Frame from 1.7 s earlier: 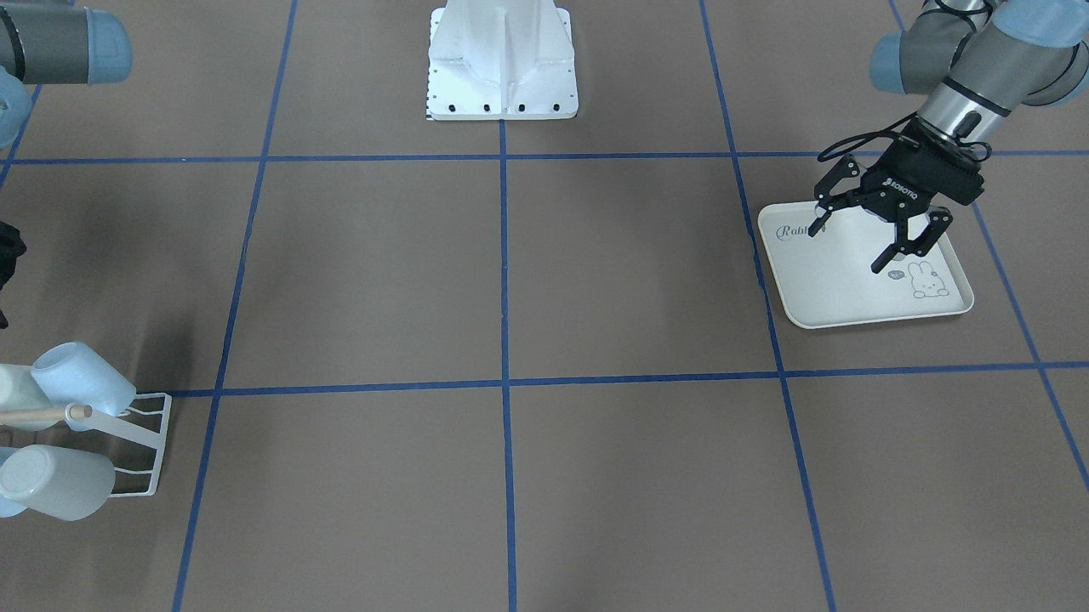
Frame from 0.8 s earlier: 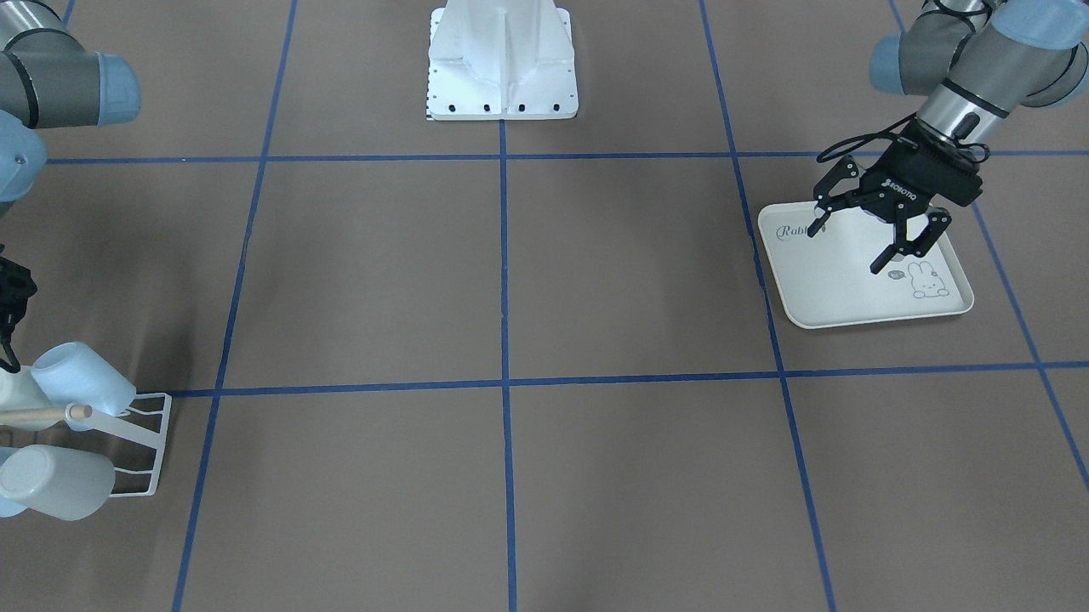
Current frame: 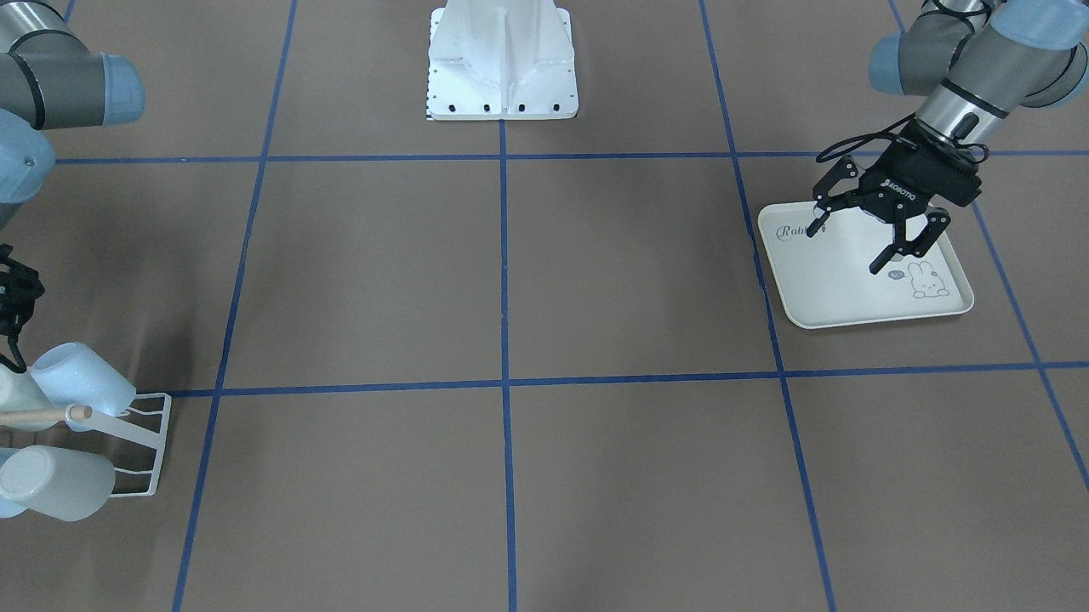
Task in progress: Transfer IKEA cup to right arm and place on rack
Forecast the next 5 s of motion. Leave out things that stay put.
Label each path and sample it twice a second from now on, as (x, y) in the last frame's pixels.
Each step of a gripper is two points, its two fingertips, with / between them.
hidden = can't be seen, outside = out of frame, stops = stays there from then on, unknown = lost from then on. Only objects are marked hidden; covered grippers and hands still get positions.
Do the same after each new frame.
robot's left gripper: (868, 270)/(810, 237) (868, 270)/(810, 236) (868, 270)/(810, 236) (869, 271)/(811, 238) (869, 272)/(811, 239) (869, 273)/(811, 239) (868, 273)/(810, 240) (868, 274)/(810, 240) (868, 273)/(810, 240) (871, 273)/(813, 240) (901, 271)/(841, 241)

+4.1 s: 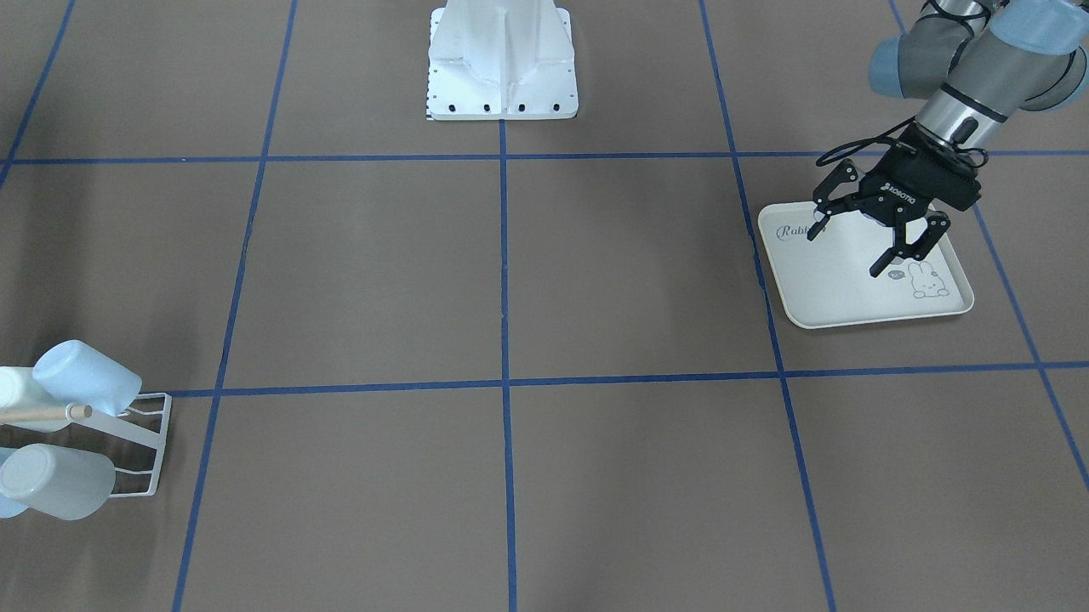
robot's left gripper: (869, 273)/(811, 240) (872, 273)/(814, 240) (912, 271)/(852, 241) (1065, 274)/(987, 251) outside outside outside outside outside stops

